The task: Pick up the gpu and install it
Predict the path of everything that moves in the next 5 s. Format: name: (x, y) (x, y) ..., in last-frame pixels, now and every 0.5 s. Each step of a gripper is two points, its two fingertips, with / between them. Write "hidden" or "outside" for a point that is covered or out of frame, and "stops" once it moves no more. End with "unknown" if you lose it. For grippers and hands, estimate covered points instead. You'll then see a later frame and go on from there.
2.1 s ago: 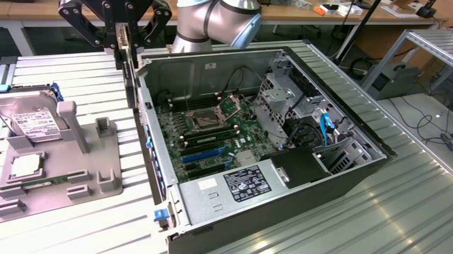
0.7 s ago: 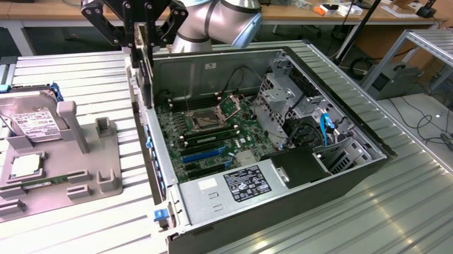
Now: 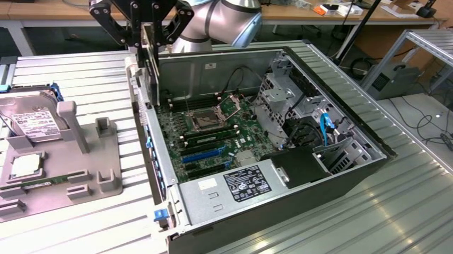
graphics card: (151, 71) (157, 70) (162, 69) (167, 69) (172, 68) (177, 67) (181, 67) (185, 66) (190, 66) (195, 65) (200, 64)
gripper: (153, 62)/(142, 63) (158, 62)/(147, 63) (164, 62)/(153, 62) (169, 61)/(158, 62) (175, 61)/(164, 61) (179, 60)/(168, 61) (182, 60)/(172, 61) (187, 60)/(177, 60) (192, 59)/(182, 60) (197, 59)/(187, 59) (203, 58)/(193, 59)

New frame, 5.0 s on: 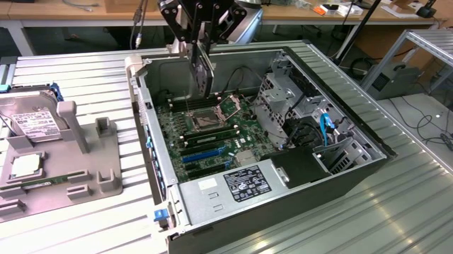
graphics card: (200, 64) (205, 64) (210, 63) (216, 63) (221, 63) (226, 63) (229, 66) (234, 68) (240, 71) (246, 74) (253, 74)
gripper: (203, 58)/(193, 59) (209, 58)/(200, 58) (213, 58)/(204, 58) (218, 57)/(209, 58) (225, 57)/(216, 57) (230, 58)/(221, 58) (233, 61)/(225, 61) (237, 64)/(228, 65) (244, 68)/(236, 69) (250, 70)/(242, 71) (258, 72)/(251, 73)

